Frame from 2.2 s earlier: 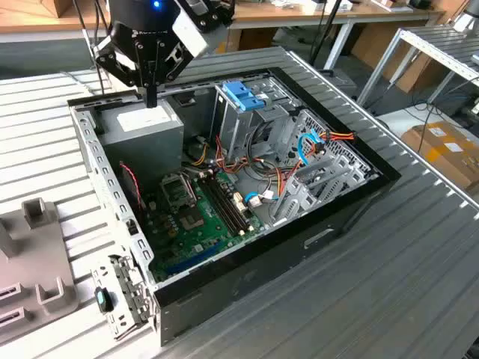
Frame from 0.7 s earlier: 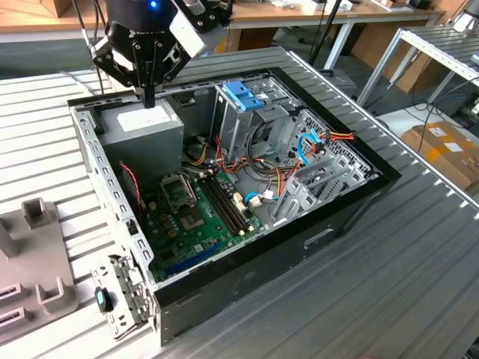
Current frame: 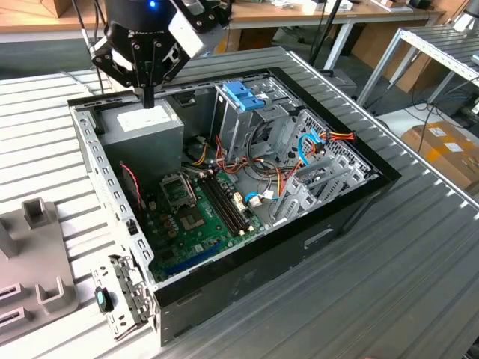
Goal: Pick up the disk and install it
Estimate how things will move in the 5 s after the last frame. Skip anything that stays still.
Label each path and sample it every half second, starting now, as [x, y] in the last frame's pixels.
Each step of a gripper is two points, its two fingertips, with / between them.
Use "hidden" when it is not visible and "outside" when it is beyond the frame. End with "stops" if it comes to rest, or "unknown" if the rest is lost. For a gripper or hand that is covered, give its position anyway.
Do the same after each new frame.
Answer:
gripper: [149, 108]/[149, 108] [147, 108]/[147, 108] [147, 108]/[146, 108] [145, 108]/[145, 108] [144, 109]/[144, 109] [143, 109]/[143, 109] [141, 109]/[140, 109] [137, 110]/[137, 110] [134, 111]/[133, 111] [132, 111]/[131, 111] [130, 112]/[129, 112]

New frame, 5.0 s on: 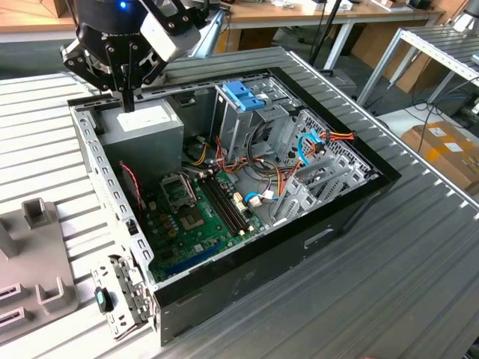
gripper: [130, 112]/[129, 112] [128, 112]/[128, 112] [126, 112]/[126, 112] [124, 113]/[123, 113] [121, 113]/[121, 114] [118, 114]/[118, 114] [116, 115]/[115, 115] [114, 115]/[113, 115] stops

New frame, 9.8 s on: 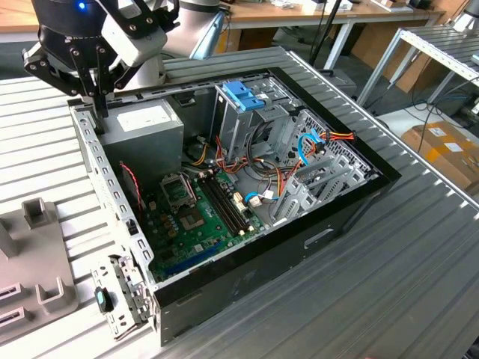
gripper: [103, 117]/[103, 117] [102, 118]/[102, 118] [100, 118]/[100, 118] [98, 118]/[98, 118] [96, 119]/[96, 119] [93, 120]/[92, 120] [91, 120]/[91, 120] [90, 120]/[90, 120] [90, 120]/[89, 120] [88, 121]/[88, 121] [86, 121]/[85, 121]

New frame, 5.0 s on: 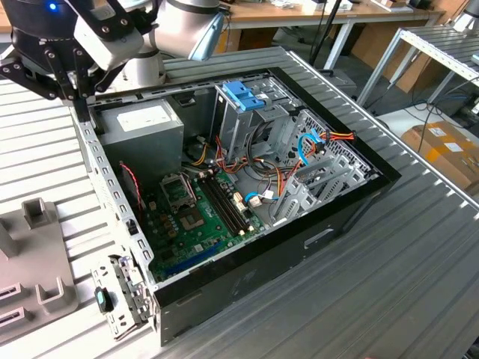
gripper: [86, 121]/[85, 121] [83, 122]/[83, 122] [82, 122]/[82, 122] [80, 122]/[80, 122] [79, 123]/[78, 123] [79, 123]/[78, 123] [77, 123]/[76, 123] [74, 124]/[74, 124] [72, 124]/[72, 124] stops

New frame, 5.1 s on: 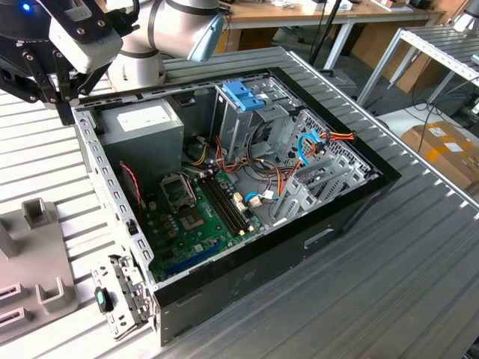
gripper: [70, 124]/[70, 125] [70, 125]/[69, 125] [67, 125]/[66, 125] [64, 126]/[63, 126] [63, 126]/[62, 126] [62, 126]/[61, 126] [60, 127]/[59, 127] stops

